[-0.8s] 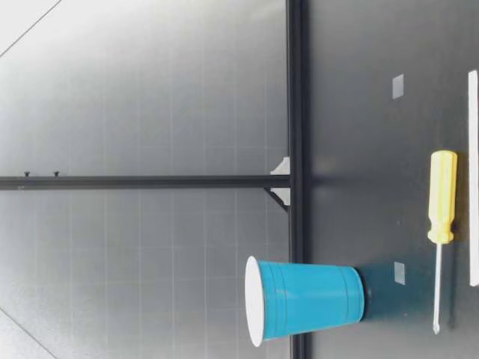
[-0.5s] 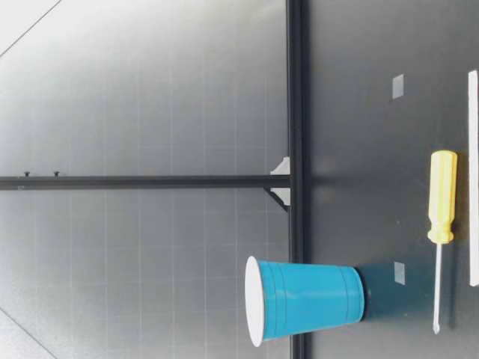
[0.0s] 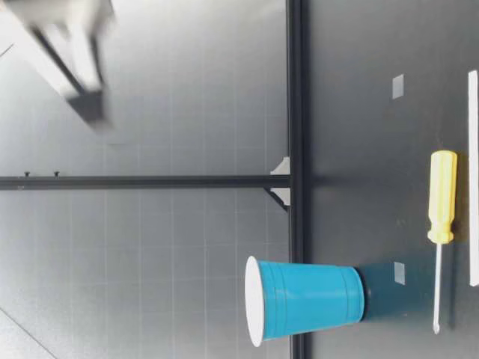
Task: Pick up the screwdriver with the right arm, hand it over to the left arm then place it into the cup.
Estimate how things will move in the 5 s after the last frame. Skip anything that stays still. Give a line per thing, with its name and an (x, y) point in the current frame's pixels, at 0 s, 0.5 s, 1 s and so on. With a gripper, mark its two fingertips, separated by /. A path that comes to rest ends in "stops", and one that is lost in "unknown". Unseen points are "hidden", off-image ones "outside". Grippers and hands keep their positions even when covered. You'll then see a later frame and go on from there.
yellow-handled screwdriver: (441, 238) (441, 238) (441, 238) (441, 238) (406, 241) (371, 243) (231, 250) (144, 273) (133, 286) (134, 290) (143, 295)
right gripper: (96, 125)/(104, 123) (216, 163)/(221, 159) (337, 200)/(338, 194) (457, 238)/(454, 230) (421, 242)/(418, 234) (384, 245)/(381, 239) (244, 254)/(245, 248) (156, 277)/(160, 271) (143, 289)/(151, 282) (140, 290)/(154, 281) (112, 238)/(132, 228)
left gripper: outside outside outside outside outside outside (70, 355)/(90, 334) (68, 320)/(89, 303) (67, 294)/(85, 283) (68, 289)/(78, 283) (81, 291)/(88, 288)

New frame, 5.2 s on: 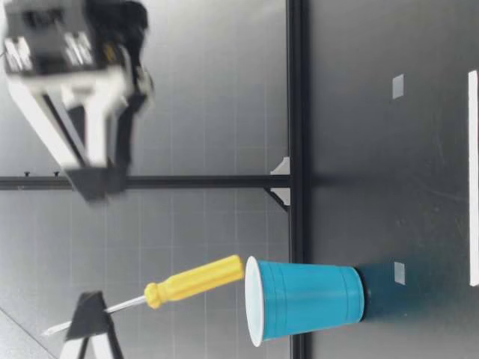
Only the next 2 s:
yellow-handled screwdriver: (149, 297) (168, 309) (230, 300) (267, 315) (285, 328)
right gripper: (94, 202)/(116, 194) (59, 150)/(85, 151) (64, 152)/(89, 152) (73, 154)/(97, 154) (79, 156)/(102, 155)
left gripper: (90, 294)/(96, 292) (129, 303)/(133, 301) (160, 290)/(164, 289) (138, 280)/(143, 279) (116, 274)/(122, 273)

